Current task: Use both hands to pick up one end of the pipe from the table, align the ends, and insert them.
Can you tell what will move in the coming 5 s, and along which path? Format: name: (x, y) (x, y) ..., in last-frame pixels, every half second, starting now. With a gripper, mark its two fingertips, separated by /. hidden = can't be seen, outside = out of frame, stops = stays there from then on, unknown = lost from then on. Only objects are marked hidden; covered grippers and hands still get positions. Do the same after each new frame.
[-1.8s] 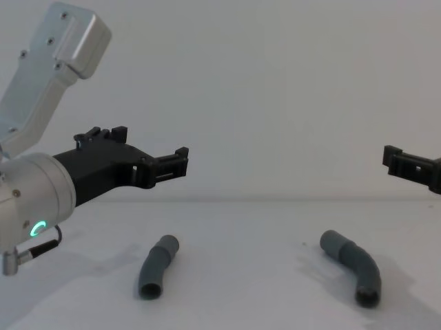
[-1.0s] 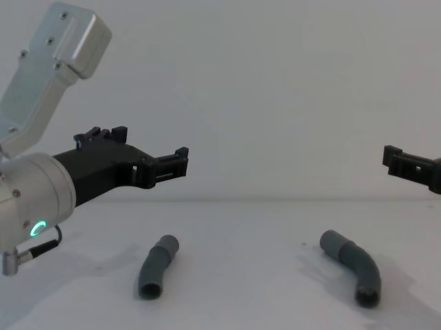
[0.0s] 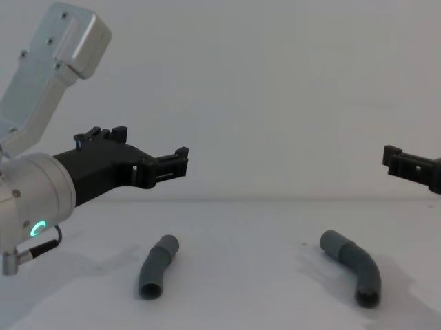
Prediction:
robot's left gripper: (128, 131)/(185, 154) (128, 131)/(185, 154) (132, 152)/(191, 173) (128, 190)/(188, 210) (113, 204)/(174, 224) (114, 227)/(174, 243) (119, 240)/(177, 256) (130, 243)/(186, 259) (136, 245)/(191, 260) (142, 247)/(193, 260) (156, 251)/(182, 257)

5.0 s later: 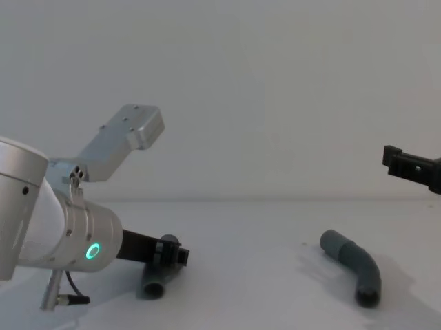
robot's right gripper: (389, 146)/outside (389, 145)/outside (389, 146)/outside (387, 149)/outside (364, 180)/(424, 167) (344, 214)/(401, 201) (335, 234)/(392, 221) (334, 233)/(393, 223) (335, 241)/(393, 232) (332, 248)/(390, 240) (330, 256)/(388, 247)

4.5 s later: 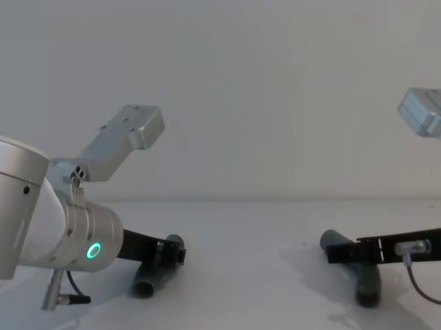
gray hose with white connector: (159, 264) (159, 264) (159, 264) (159, 264) (159, 264) (159, 264) (162, 252) (167, 232) (171, 226) (170, 239) (169, 240)
gray hose with wide socket: (356, 264) (356, 264) (356, 264) (356, 264) (354, 266) (353, 267) (353, 248) (354, 217) (353, 196) (352, 195) (361, 215)
robot's left gripper: (159, 251)/(179, 256) (159, 251)/(179, 256) (159, 251)/(179, 256) (159, 251)/(179, 256) (159, 251)/(179, 256) (159, 251)/(179, 256) (160, 251)/(179, 256) (165, 219)/(184, 225) (184, 207)/(201, 216) (185, 228)/(200, 241) (180, 235)/(193, 249)
robot's right gripper: (332, 248)/(390, 240) (330, 256)/(388, 247) (326, 260)/(384, 251) (324, 263)/(378, 254) (335, 262)/(364, 257) (346, 260)/(356, 259) (345, 257)/(355, 256) (346, 210)/(355, 208) (345, 183)/(353, 180) (342, 187)/(348, 182) (347, 207)/(350, 199)

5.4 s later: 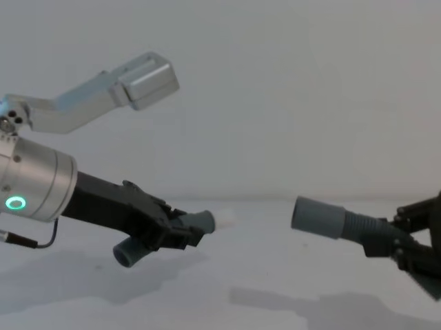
gray hose with white connector: (172, 233) (181, 229) (186, 229) (190, 231) (193, 234) (194, 238) (193, 239) stops
gray hose with wide socket: (371, 236) (373, 241) (371, 247) (368, 253) (365, 254) (363, 253) (365, 256) (365, 258) (366, 261) stops
robot's left gripper: (189, 221)/(200, 236) (202, 215)/(212, 230) (210, 223)/(216, 239) (216, 223)/(220, 239) (220, 228)/(222, 246) (220, 231)/(221, 249) (220, 232)/(221, 250) (219, 234)/(220, 252) stops
robot's right gripper: (365, 235)/(367, 225) (373, 245)/(375, 234) (365, 244)/(366, 233) (360, 255)/(361, 243) (356, 252)/(358, 241) (355, 253)/(356, 241) (357, 255)/(358, 243) (357, 257)/(358, 245) (358, 261)/(359, 249) stops

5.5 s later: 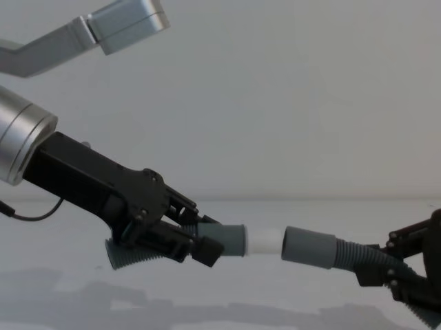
gray hose with white connector: (193, 242) (193, 245) (192, 245) (190, 247) (187, 248) (181, 252) (180, 251) (183, 250) (184, 251) (182, 249) (181, 246)
gray hose with wide socket: (365, 263) (365, 262) (367, 263) (367, 264) (368, 266) (370, 268) (372, 272) (372, 276) (366, 271) (358, 269) (356, 271)
robot's left gripper: (219, 236)/(219, 254) (220, 240)/(220, 259) (220, 240)/(219, 259) (221, 239)/(219, 258) (217, 244)/(215, 264) (211, 247)/(209, 267) (210, 245)/(208, 265) (212, 246)/(211, 265) (215, 246)/(213, 265) (213, 243)/(212, 263) (213, 239)/(212, 258)
robot's right gripper: (357, 263)/(358, 251) (355, 261)/(356, 249) (358, 262)/(358, 249) (358, 262)/(359, 250) (358, 265)/(359, 253) (362, 267)/(362, 255) (364, 271)/(364, 259) (365, 276)/(364, 263) (358, 271)/(358, 258) (349, 267)/(349, 255) (346, 271)/(346, 258)

